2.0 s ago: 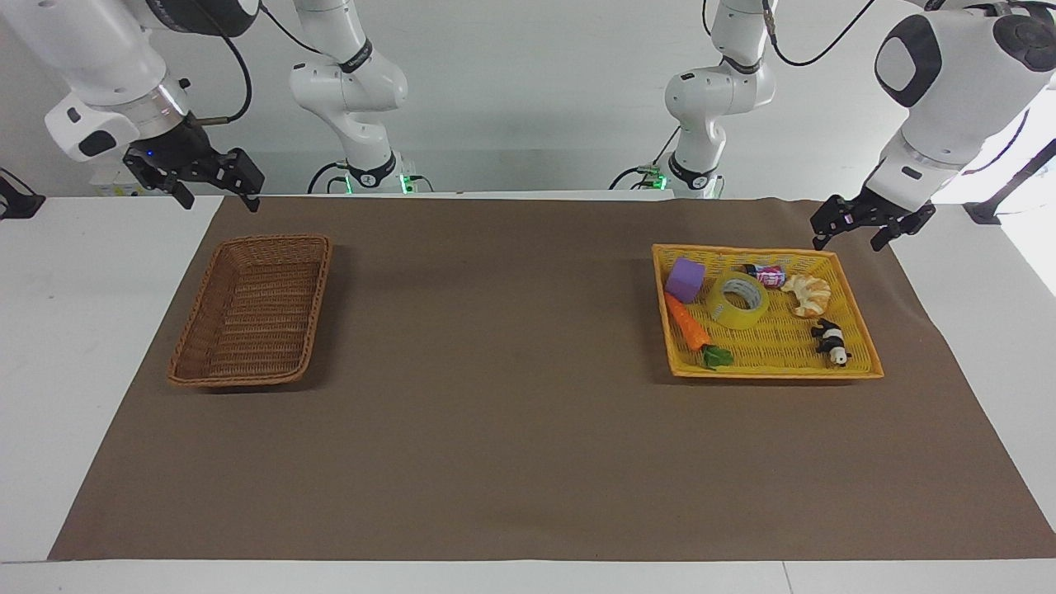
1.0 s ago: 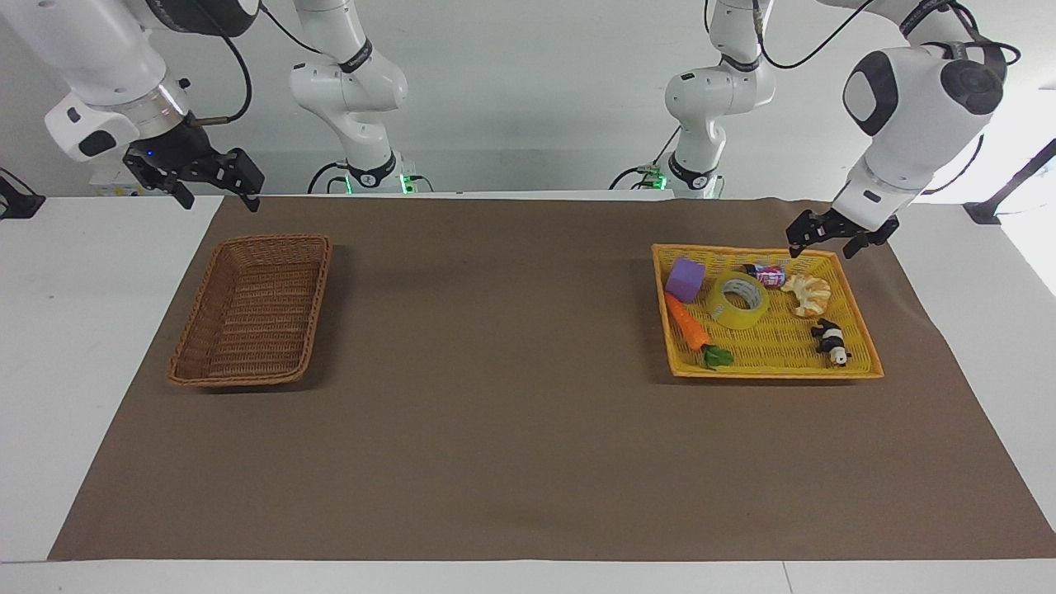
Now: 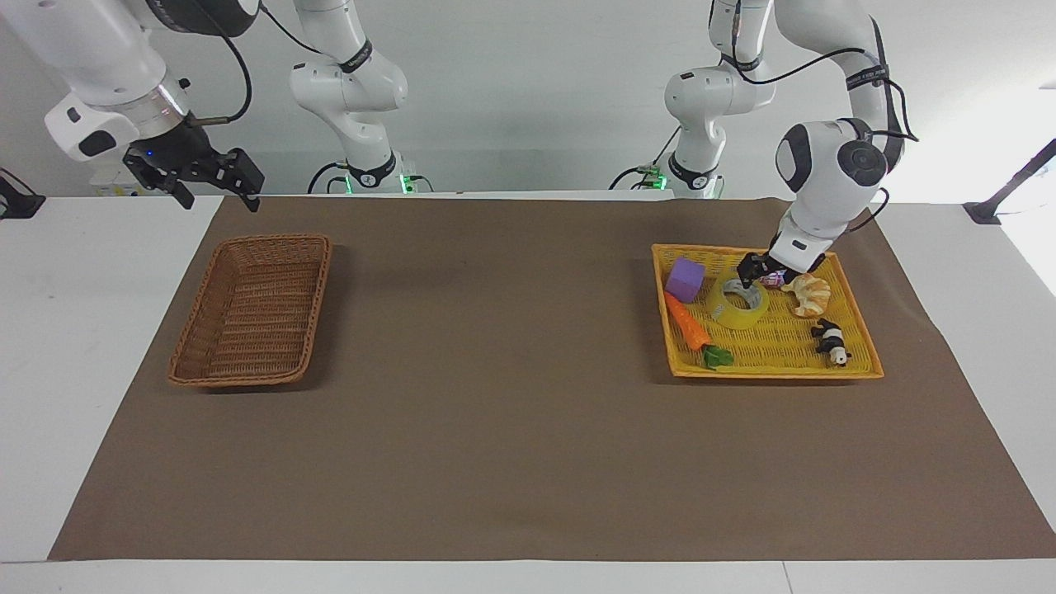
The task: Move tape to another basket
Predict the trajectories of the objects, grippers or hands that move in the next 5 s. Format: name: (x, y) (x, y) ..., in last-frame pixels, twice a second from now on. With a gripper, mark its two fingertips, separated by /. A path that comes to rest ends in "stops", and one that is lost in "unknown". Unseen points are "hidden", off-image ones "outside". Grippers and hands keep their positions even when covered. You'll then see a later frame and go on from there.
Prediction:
yellow tape roll: (738, 300) (738, 300) (738, 300) (738, 300) (735, 295) (705, 287) (617, 267) (556, 243) stops
left gripper: (188, 208)/(256, 211) (188, 208)/(256, 211) (188, 208)/(256, 211) (188, 208)/(256, 211) (188, 208)/(256, 211) (188, 208)/(256, 211) (237, 217)/(302, 206) (348, 240)/(391, 209) (441, 261)/(467, 226) (504, 264)/(527, 236) (523, 260)/(545, 235)
right gripper: (744, 287)/(782, 285) (740, 293)/(775, 291) (735, 295)/(765, 297) (734, 297)/(756, 303) (734, 286)/(750, 300) (706, 274)/(719, 293) (618, 254)/(629, 275) (561, 228)/(569, 251) stops

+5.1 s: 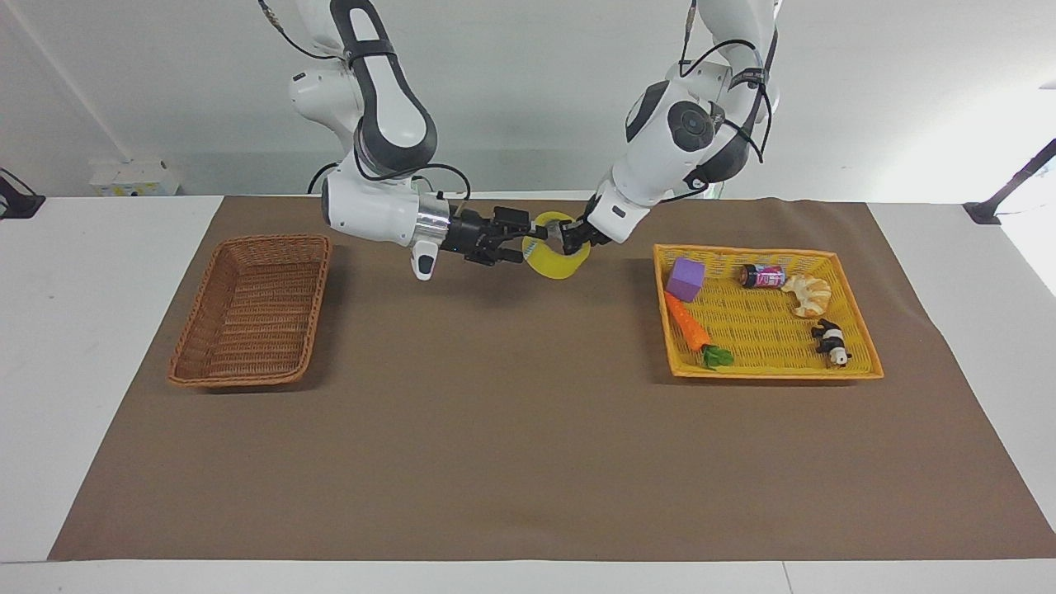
yellow tape roll: (556, 244) (556, 244) (556, 244) (530, 256) (348, 265) (268, 280) (269, 286) (275, 285) (278, 288) stops
left gripper: (525, 259)/(546, 234) (526, 254)/(548, 234) (526, 251)/(546, 237) (502, 262)/(523, 248) (315, 267)/(335, 256) (235, 277)/(255, 269) (237, 284)/(256, 275) (243, 285)/(263, 274) (231, 292)/(256, 275) (200, 276)/(243, 254) (198, 207)/(261, 202)
right gripper: (559, 228)/(566, 252) (559, 228)/(566, 252) (557, 226)/(565, 254) (576, 223)/(617, 222) (727, 240)/(774, 237) (806, 243)/(851, 238) (810, 233)/(860, 227) (804, 221)/(860, 217) (803, 214)/(860, 211) (803, 218)/(860, 215) (794, 234)/(852, 232)

